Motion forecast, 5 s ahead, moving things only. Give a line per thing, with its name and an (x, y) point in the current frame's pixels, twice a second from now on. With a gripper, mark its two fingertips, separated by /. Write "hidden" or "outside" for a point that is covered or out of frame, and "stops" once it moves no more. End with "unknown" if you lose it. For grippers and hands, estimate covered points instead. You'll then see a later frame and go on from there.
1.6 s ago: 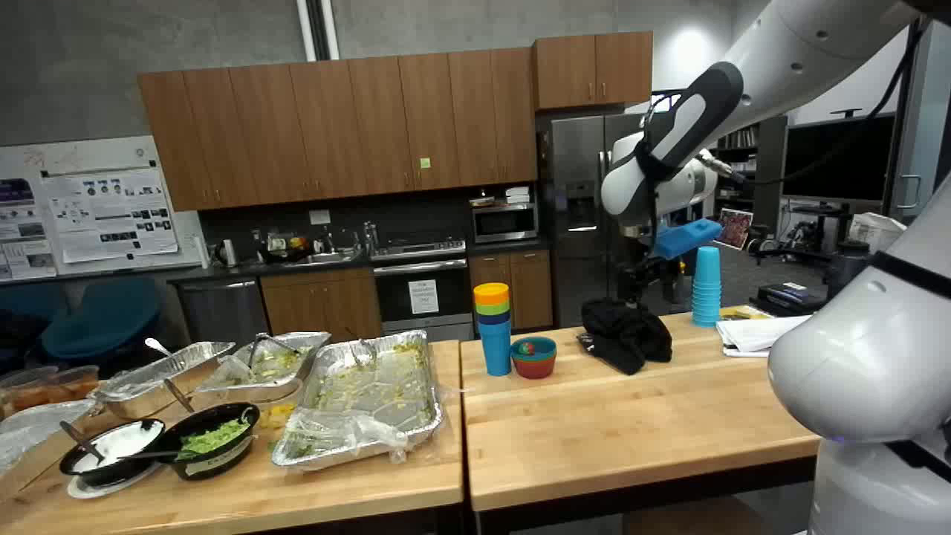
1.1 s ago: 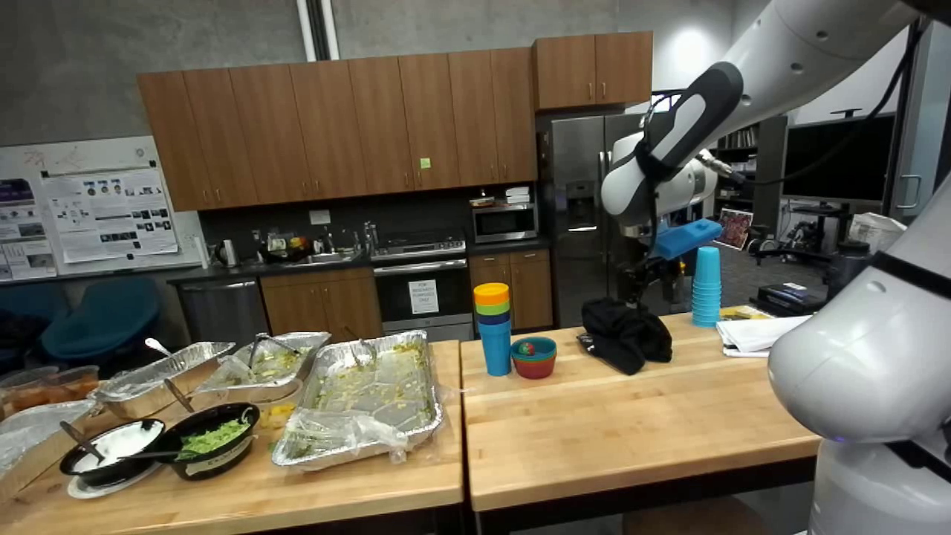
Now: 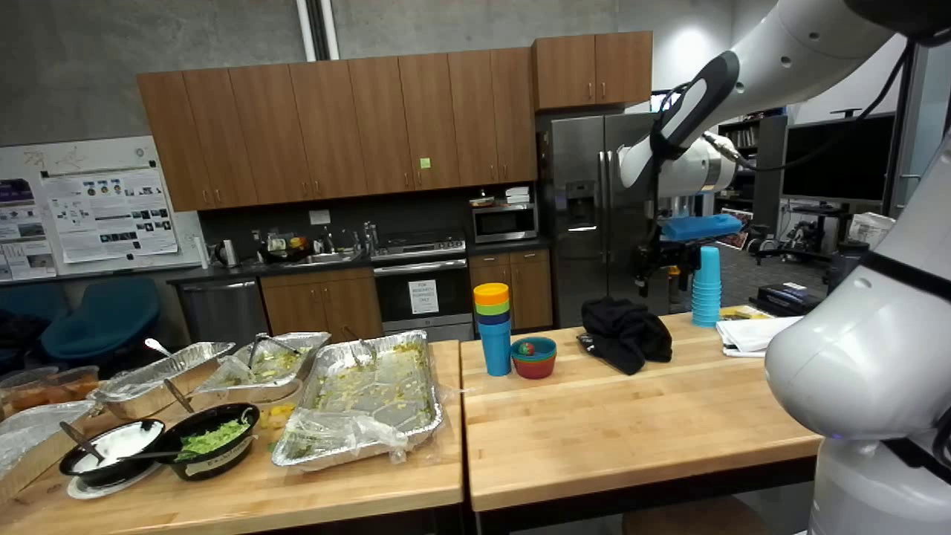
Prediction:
gripper: (681, 292)/(645, 298) (685, 255)/(651, 258) (692, 240)/(658, 244) (692, 240)/(658, 244) (692, 240)/(658, 244) (692, 240)/(658, 244) (700, 241)/(667, 245) (709, 236)/(677, 241) stops

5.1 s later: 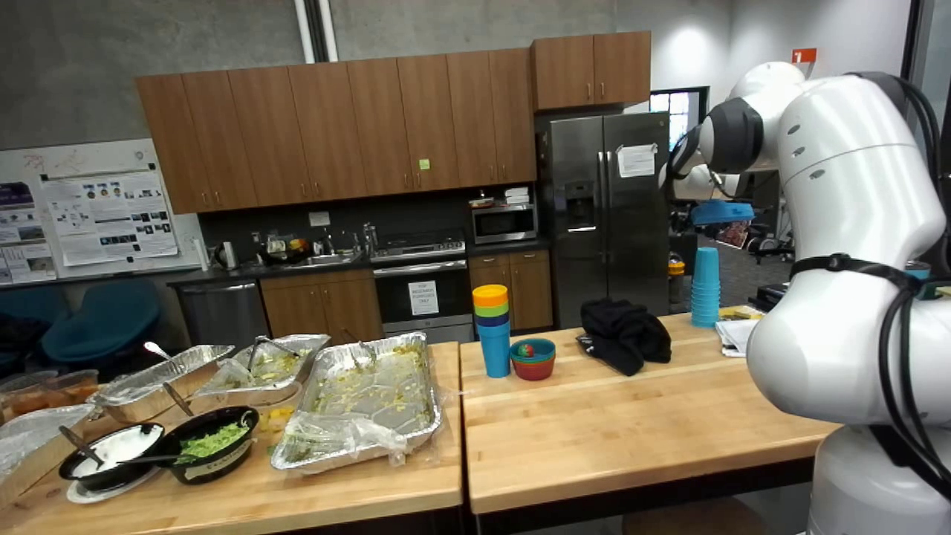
stack of blue cups: (707, 279) (707, 279) (707, 279) (707, 278) (705, 276) (701, 279) (698, 270) (696, 258) (693, 258) (699, 260) (703, 264)
gripper: (715, 237)/(683, 239) (723, 242)/(690, 243) (725, 252)/(693, 252) (719, 258)/(697, 258) (720, 259)/(697, 259) (714, 258)/(692, 260) (710, 252)/(688, 254) (711, 237)/(688, 238) (707, 238)/(686, 238) (713, 238)/(691, 238) (723, 245)/(700, 246)

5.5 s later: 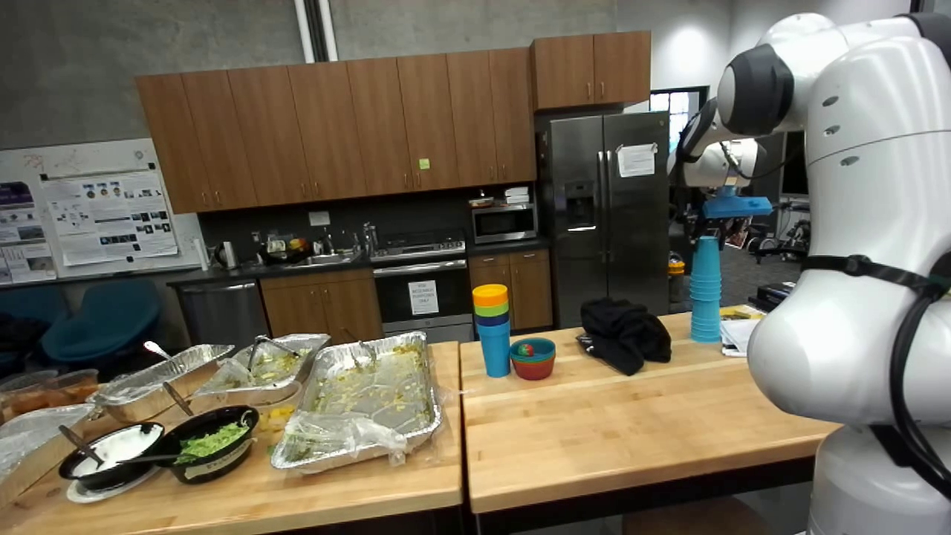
stack of blue cups: (706, 269) (701, 282) (691, 289) (686, 296) (688, 301) (691, 303) (694, 303) (705, 290) (710, 295) (708, 304) (701, 309)
stack of blue cups: (706, 312) (700, 313) (691, 316) (684, 322) (686, 325) (687, 328) (689, 330) (699, 331) (707, 332) (705, 334) (699, 338)
gripper: (720, 248)/(697, 249) (713, 262)/(691, 264) (706, 268)/(683, 269) (696, 277)/(672, 278) (702, 282)/(677, 284) (705, 286)/(680, 288) (711, 286)/(684, 284) (723, 269)/(697, 268) (729, 276)/(702, 275) (726, 283)/(699, 282) (718, 288)/(692, 288)

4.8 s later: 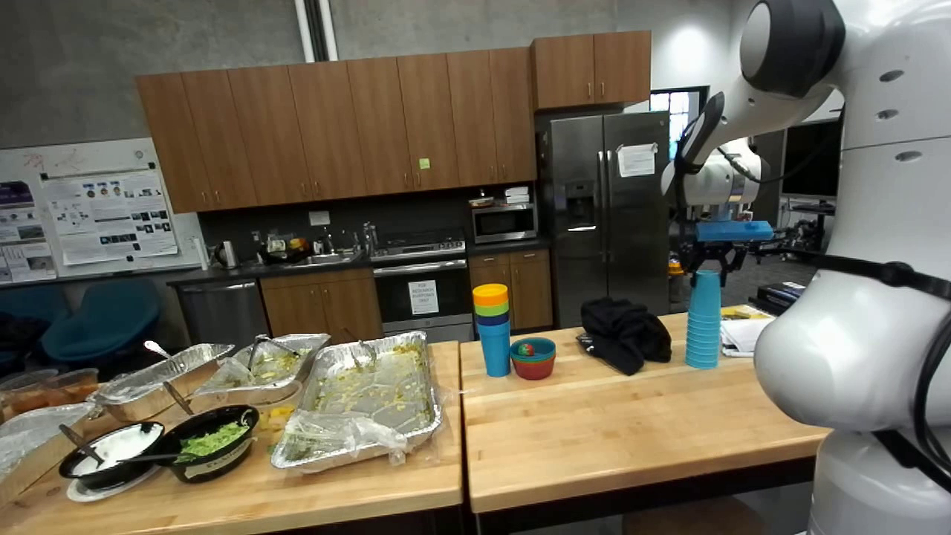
stack of blue cups: (704, 308) (695, 312) (686, 316) (676, 320) (657, 323) (649, 327) (633, 331) stops
stack of blue cups: (703, 336) (694, 340) (686, 345) (676, 349) (658, 353) (649, 356) (633, 361) stops
gripper: (721, 286)/(695, 286) (712, 291)/(686, 291) (703, 295)/(677, 297) (689, 297)/(664, 301) (670, 300)/(646, 306) (662, 303)/(637, 308) (647, 308)/(622, 312) (641, 313)/(615, 318) (653, 318)/(619, 326) (664, 303)/(630, 311) (661, 301)/(627, 309)

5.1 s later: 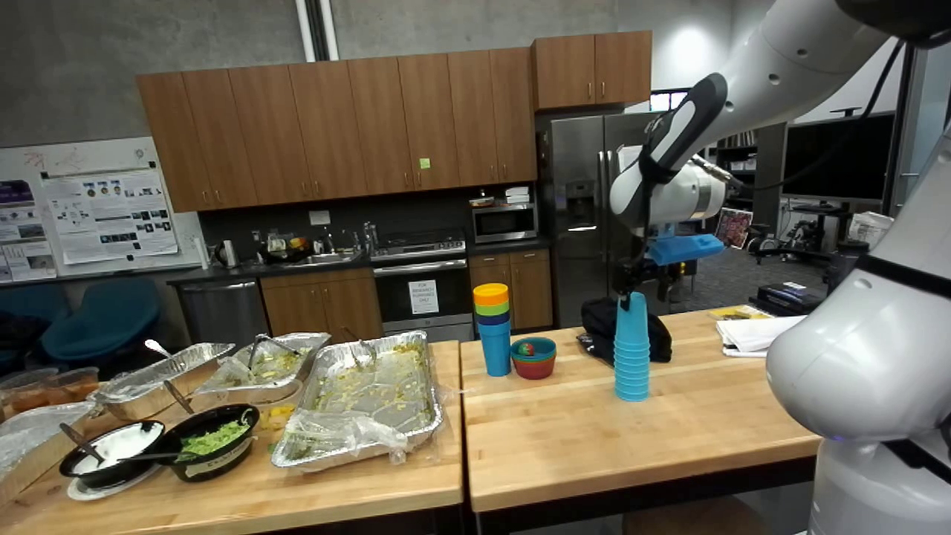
stack of blue cups: (632, 331) (632, 333) (632, 333) (630, 333) (629, 332) (628, 331) (623, 322) (623, 318) (624, 320) (624, 318) (621, 305)
gripper: (660, 301)/(626, 309) (653, 304)/(619, 309) (649, 301)/(616, 305) (645, 304)/(620, 308) (643, 306)/(624, 309) (643, 304)/(623, 308) (637, 293)/(618, 296) (638, 289)/(619, 292) (641, 291)/(622, 294) (640, 290)/(621, 293) (638, 276)/(620, 279)

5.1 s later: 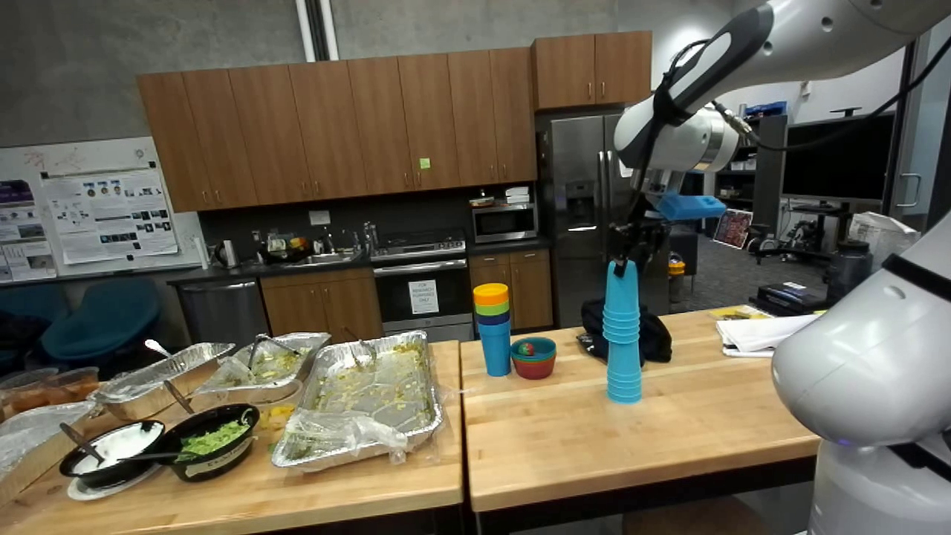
stack of blue cups: (621, 303) (624, 286) (635, 270) (665, 276) (689, 291) (703, 309) (708, 313) (702, 318) (692, 324) (689, 332) (691, 339)
gripper: (638, 274)/(620, 277) (638, 256)/(620, 259) (654, 243)/(635, 245) (689, 248)/(666, 247) (712, 268)/(687, 267) (720, 285)/(694, 284) (720, 286)/(694, 287) (715, 290)/(690, 290) (701, 294)/(677, 291) (713, 317)/(687, 313) (715, 321)/(689, 317)

